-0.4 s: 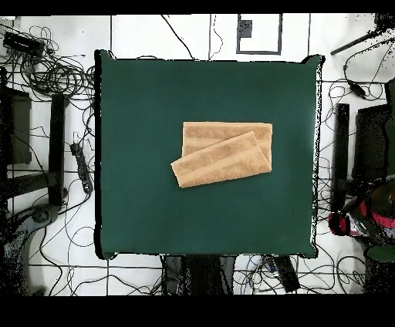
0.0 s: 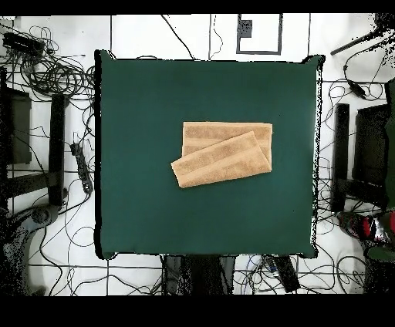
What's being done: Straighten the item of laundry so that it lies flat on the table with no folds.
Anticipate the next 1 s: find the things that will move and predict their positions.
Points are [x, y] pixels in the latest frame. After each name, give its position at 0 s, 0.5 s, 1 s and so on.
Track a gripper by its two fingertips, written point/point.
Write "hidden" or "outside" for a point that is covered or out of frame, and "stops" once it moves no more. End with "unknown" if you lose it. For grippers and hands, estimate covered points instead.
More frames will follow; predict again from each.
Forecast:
gripper: [367, 229]/[367, 229] [393, 235]/[393, 235] [372, 214]/[372, 214]

